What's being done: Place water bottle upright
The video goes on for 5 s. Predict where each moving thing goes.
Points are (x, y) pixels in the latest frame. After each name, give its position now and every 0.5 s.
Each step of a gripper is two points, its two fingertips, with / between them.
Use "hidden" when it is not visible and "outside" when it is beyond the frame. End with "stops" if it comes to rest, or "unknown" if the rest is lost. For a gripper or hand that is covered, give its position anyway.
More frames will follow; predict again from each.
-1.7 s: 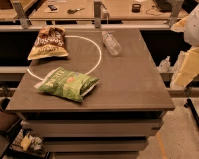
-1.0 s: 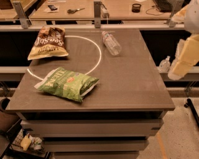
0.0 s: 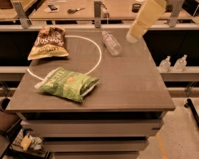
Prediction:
robot gripper with yellow fingers: (130, 40)/(144, 0) (109, 39)/(136, 0) (99, 36)/(140, 5) (95, 34)/(137, 6) (89, 33)/(132, 9) (83, 33)/(126, 12) (84, 32)/(125, 13) (90, 31)/(128, 14) (93, 32)/(130, 15) (93, 34)/(130, 19) (93, 37)/(128, 25)

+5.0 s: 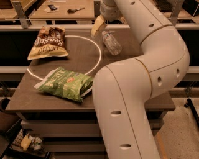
robot gripper with yellow fingers: (93, 37)/(128, 25) (94, 39)/(129, 28) (95, 42)/(130, 32) (95, 42)/(129, 32) (94, 43)/(128, 33) (94, 46)/(126, 35) (98, 47)/(122, 39) (102, 47)/(117, 41) (103, 46)/(116, 40) (103, 46)/(115, 39) (105, 44)/(117, 38)

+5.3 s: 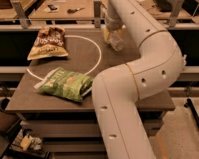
clear plastic water bottle: (113, 39) (118, 33) (122, 27) (126, 21) (126, 18) (125, 15) (125, 13) (125, 12) (125, 13) (126, 15) (124, 15)
robot gripper with yellow fingers: (108, 43)/(119, 37) (112, 38)/(124, 31) (115, 32)/(127, 25) (119, 26)/(129, 20) (119, 24)/(128, 16) (118, 22)/(127, 13) (118, 19)/(126, 11) (119, 18)/(125, 9) (119, 19)/(125, 10) (120, 20)/(125, 11) (119, 21)/(124, 11)

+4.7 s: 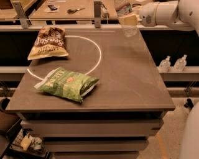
clear plastic water bottle: (126, 15) (124, 15) (122, 14) (120, 15) (120, 19) (121, 23) (122, 25) (123, 26) (124, 27) (124, 27) (125, 28)
robot gripper with yellow fingers: (120, 21)/(125, 11) (118, 21)/(123, 11) (116, 20)/(122, 11) (114, 22)/(120, 12) (114, 25)/(120, 16) (115, 28)/(121, 20) (116, 30)/(122, 22) (117, 31)/(123, 23) (118, 31)/(124, 24) stops

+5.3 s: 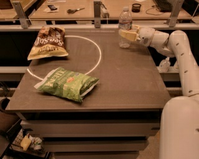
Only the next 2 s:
robot gripper with yellow fingers: (119, 32)/(125, 25) (119, 32)/(125, 25) (119, 32)/(125, 25) (119, 34)/(126, 24) (119, 41)/(128, 21)

